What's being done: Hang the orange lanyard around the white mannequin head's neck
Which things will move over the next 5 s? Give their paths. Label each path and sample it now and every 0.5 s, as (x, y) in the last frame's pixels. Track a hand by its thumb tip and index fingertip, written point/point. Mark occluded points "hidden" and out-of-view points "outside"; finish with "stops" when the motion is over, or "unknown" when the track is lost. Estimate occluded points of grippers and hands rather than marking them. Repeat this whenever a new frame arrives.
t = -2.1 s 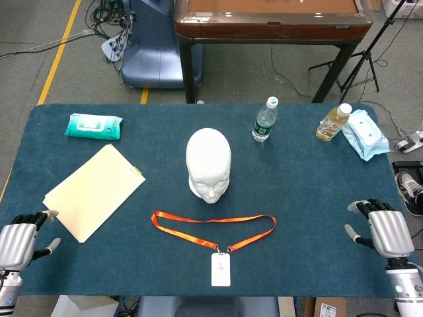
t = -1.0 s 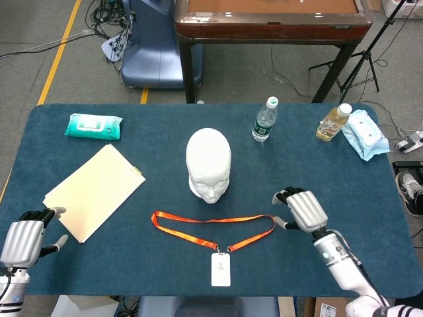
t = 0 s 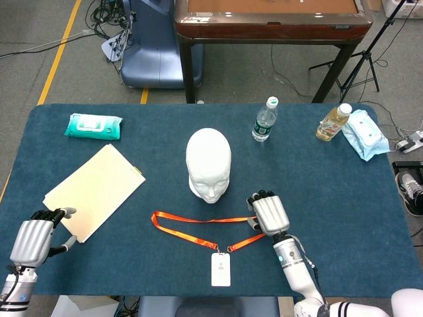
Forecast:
left robot hand: (75, 236)/(75, 211) (75, 236)/(75, 211) (77, 238)/(77, 211) (76, 238)/(76, 212) (75, 238)/(75, 212) (75, 237)/(74, 211) (76, 237)/(76, 211) (93, 231)/(96, 206) (112, 226)/(118, 201) (128, 228)/(135, 202) (139, 226)/(147, 199)
right robot hand: (249, 219)/(251, 209) (243, 219)/(243, 209) (245, 223)/(244, 211) (245, 221)/(244, 210) (244, 219)/(244, 210) (243, 216)/(243, 211) (242, 214)/(243, 210) stops

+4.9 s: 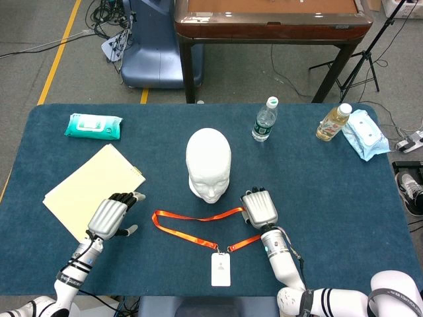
left robot hand: (137, 227)/(145, 197) (148, 226)/(154, 204) (155, 225)/(162, 204) (157, 228)/(165, 207) (159, 224)/(164, 208) (161, 222)/(165, 207) (161, 219)/(164, 207) (162, 218)/(163, 209) (161, 215)/(162, 211) stops
right robot hand: (243, 211)/(244, 207) (238, 213)/(239, 209) (233, 215)/(234, 211) stops

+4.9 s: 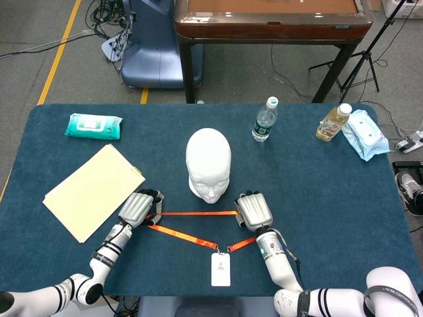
orange lanyard with white badge: (210, 242) (209, 242) (208, 240) (203, 231) (200, 216) (206, 197) (211, 189) (214, 176) (215, 170) stops
left robot hand: (160, 215)/(159, 212) (159, 213)/(159, 210) (158, 205)/(157, 201) (155, 193)/(154, 189) (160, 183)/(159, 178) (168, 174)/(167, 169) (169, 162)/(168, 157) (169, 148)/(168, 143) (169, 140)/(167, 135) (169, 136)/(167, 132) (168, 144)/(169, 108)
right robot hand: (237, 215)/(238, 211) (231, 215)/(233, 211) (224, 211)/(226, 208) (223, 200)/(226, 195) (230, 183)/(234, 179) (239, 168)/(243, 163) (251, 151)/(255, 147) (259, 137)/(264, 133) (262, 129)/(266, 125) (262, 124)/(266, 120) (255, 132)/(263, 96)

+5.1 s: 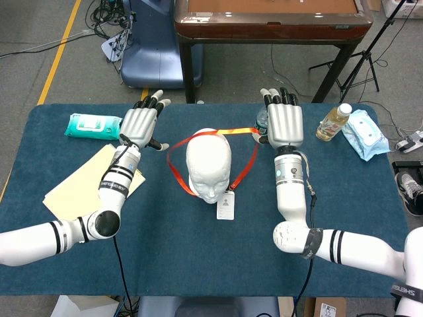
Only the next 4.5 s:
orange lanyard with white badge: (214, 169) (221, 168) (220, 171) (219, 178) stops
left robot hand: (168, 146)/(169, 102) (165, 142)/(166, 98) (163, 145)/(165, 100) (159, 137)/(160, 91) (143, 137)/(140, 90) (120, 151)/(112, 104) (93, 175)/(82, 129) (76, 207)/(65, 161) (69, 231)/(58, 186) (67, 240)/(55, 196)
right robot hand: (254, 134)/(262, 90) (253, 132)/(263, 85) (249, 147)/(255, 103) (243, 150)/(249, 106) (252, 152)/(256, 104) (281, 162)/(287, 112) (318, 180)/(330, 131) (344, 200)/(359, 154) (354, 215)/(370, 171) (356, 219)/(373, 176)

